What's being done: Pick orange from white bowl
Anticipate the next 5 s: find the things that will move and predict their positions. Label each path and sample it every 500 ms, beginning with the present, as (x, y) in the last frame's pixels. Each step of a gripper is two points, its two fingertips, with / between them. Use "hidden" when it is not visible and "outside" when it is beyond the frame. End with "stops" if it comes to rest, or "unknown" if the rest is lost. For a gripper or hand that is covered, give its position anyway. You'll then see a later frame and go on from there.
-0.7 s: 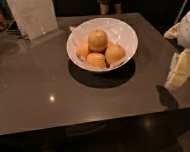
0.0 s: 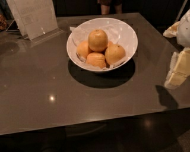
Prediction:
robot gripper: (168, 87)/(164, 35) (155, 76)/(150, 26) (141, 64)/(135, 17) (129, 55)/(122, 12) (122, 53)/(116, 11) (118, 50)/(112, 11) (113, 48)/(106, 12) (109, 49)/(103, 17) (105, 51)/(99, 22) (101, 52)/(96, 26) (98, 52)/(95, 28)

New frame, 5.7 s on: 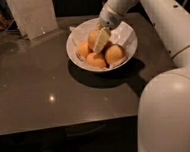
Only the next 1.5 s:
orange: (97, 40) (97, 40) (100, 38) (105, 38)
robot gripper: (96, 52)/(94, 31) (95, 50)/(94, 32) (98, 48)/(96, 29) (104, 51)/(97, 28)

